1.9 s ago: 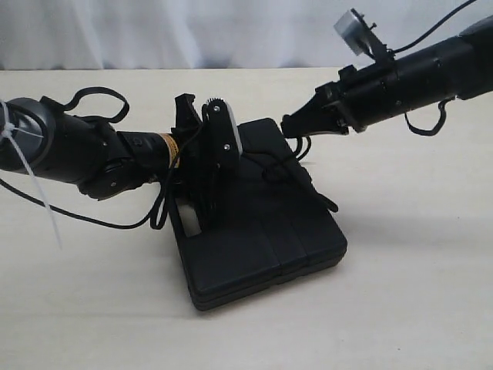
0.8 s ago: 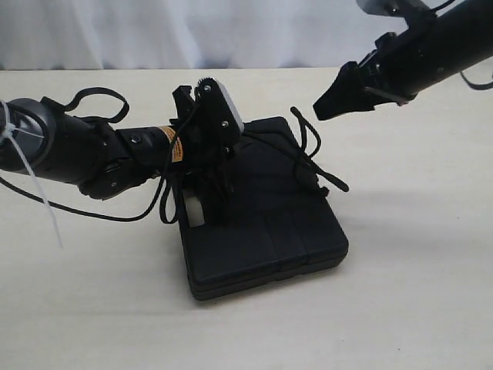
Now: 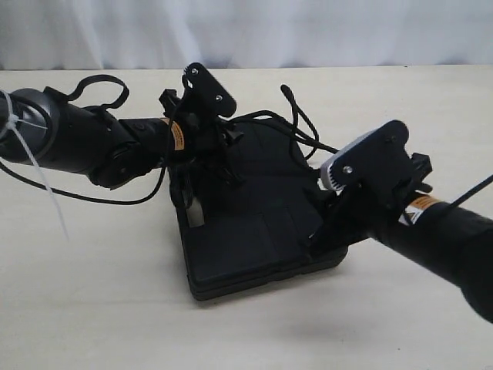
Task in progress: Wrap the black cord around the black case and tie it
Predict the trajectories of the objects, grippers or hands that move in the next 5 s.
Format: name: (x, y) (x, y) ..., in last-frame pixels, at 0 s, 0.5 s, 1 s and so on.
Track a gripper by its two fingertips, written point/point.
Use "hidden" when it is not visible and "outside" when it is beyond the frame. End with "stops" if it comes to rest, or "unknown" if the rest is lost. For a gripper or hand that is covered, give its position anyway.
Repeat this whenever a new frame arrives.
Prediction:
black plastic case: (253, 207) (253, 207) (253, 207) (253, 207) (253, 207) (253, 207) (253, 207) (253, 207) (215, 200) (153, 188) (129, 182)
black cord: (287, 129) (283, 129) (276, 121) (270, 122) (276, 119) (313, 113) (318, 121) (314, 129) (302, 127) (281, 123) (256, 129)
left gripper: (242, 183)/(193, 205) (243, 182)/(193, 202) (244, 173)/(194, 197) (244, 173)/(194, 197) (244, 173)/(194, 197) (231, 169)/(187, 190) (217, 178)/(189, 196) (208, 191)/(193, 208) (179, 182)/(159, 202) (126, 154)/(100, 177) (100, 146)/(74, 173)
right gripper: (305, 193)/(310, 248) (280, 185)/(271, 234) (260, 193)/(256, 208) (270, 190)/(261, 205) (296, 155)/(292, 190) (364, 72)/(363, 97) (388, 38)/(387, 57) (399, 19)/(398, 39) (426, 22)/(425, 42) (471, 28)/(470, 47) (427, 92)/(430, 107)

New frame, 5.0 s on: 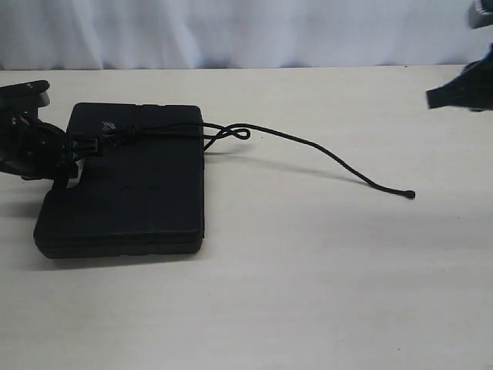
black plastic case: (129, 182) (143, 185) (156, 192) (162, 193) (162, 191) (134, 186) (139, 185) (158, 188) (168, 189) stops
black cord: (256, 129) (272, 141) (291, 154) (310, 149) (316, 149) (282, 155) (284, 155) (305, 164) (316, 169) stops
left gripper: (100, 146)/(74, 173) (116, 151)/(90, 170) (131, 158)/(104, 174) (136, 158)/(109, 175) (135, 156)/(108, 175) (107, 149)/(80, 174) (111, 144)/(84, 170) (121, 123)/(93, 153) (126, 143)/(116, 152) (75, 99)/(72, 124) (55, 82)/(54, 113)
right gripper: (427, 92)/(430, 107) (306, 147)/(315, 154) (301, 167)/(314, 177) (322, 152)/(331, 163) (351, 141)/(357, 151) (385, 139)/(389, 150) (352, 144)/(361, 157) (387, 148)/(415, 170) (431, 159)/(467, 178) outside outside

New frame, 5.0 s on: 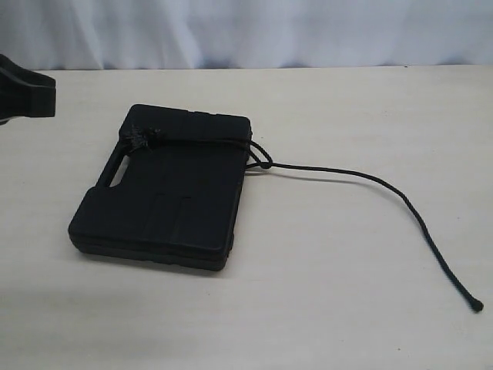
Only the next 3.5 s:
left gripper: (55, 82)/(54, 113) (55, 82)/(54, 113) (55, 82)/(54, 113) (47, 85)/(47, 126) (15, 96)/(22, 176) outside outside outside

